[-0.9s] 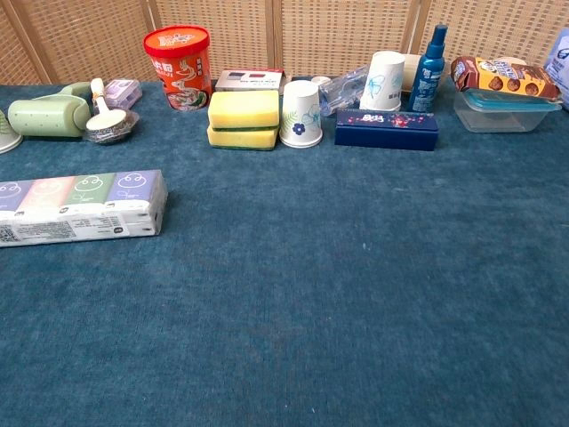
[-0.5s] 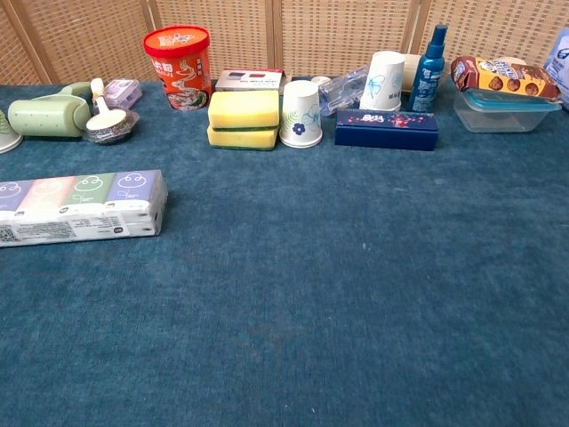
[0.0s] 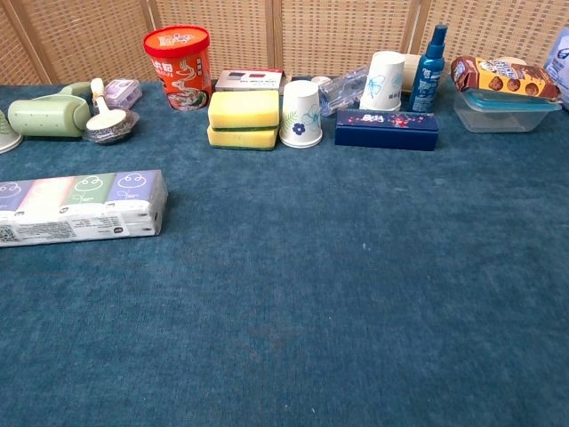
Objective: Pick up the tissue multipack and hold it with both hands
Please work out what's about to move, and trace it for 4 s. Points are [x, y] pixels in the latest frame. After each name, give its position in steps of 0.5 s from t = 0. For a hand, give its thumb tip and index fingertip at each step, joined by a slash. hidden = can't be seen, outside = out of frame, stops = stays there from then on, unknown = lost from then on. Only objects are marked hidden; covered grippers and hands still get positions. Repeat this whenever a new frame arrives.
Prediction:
pastel tissue multipack: [48, 212] [48, 212] [48, 211] [117, 186] [212, 168] [324, 155] [380, 142] [398, 145] [411, 148]
left robot hand: outside [0, 245]/[8, 161] outside outside [121, 171]/[152, 114] [225, 154]/[251, 94] [272, 145]/[294, 83] [287, 147]/[309, 85] [275, 157]/[307, 61]
right robot hand: outside outside outside outside outside [538, 212]/[480, 95] [479, 209]/[432, 97] [448, 203]/[426, 104] [455, 196]/[445, 107]

